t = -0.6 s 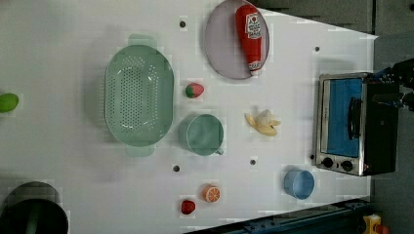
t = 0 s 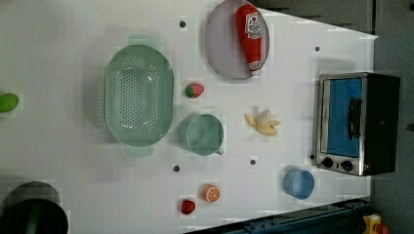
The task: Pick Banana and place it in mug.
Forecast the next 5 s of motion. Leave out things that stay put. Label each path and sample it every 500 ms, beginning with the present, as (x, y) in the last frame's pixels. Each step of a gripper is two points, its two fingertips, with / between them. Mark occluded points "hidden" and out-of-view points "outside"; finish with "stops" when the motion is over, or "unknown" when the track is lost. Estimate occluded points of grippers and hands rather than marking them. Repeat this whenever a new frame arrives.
peeled toy banana: (263, 123) (263, 123) (263, 123) (264, 124) (264, 124) (265, 125) (295, 128) (332, 132) (308, 142) (239, 152) (209, 138)
black robot gripper: (406, 128)/(409, 129) (339, 131)/(341, 131) (275, 134)/(278, 134) (270, 132)/(273, 132) (268, 129)/(271, 129) (266, 126)/(269, 126) (297, 128)/(299, 128) (335, 132)/(338, 133) (308, 143)/(311, 144) (238, 152)/(240, 153) (209, 137)/(212, 137)

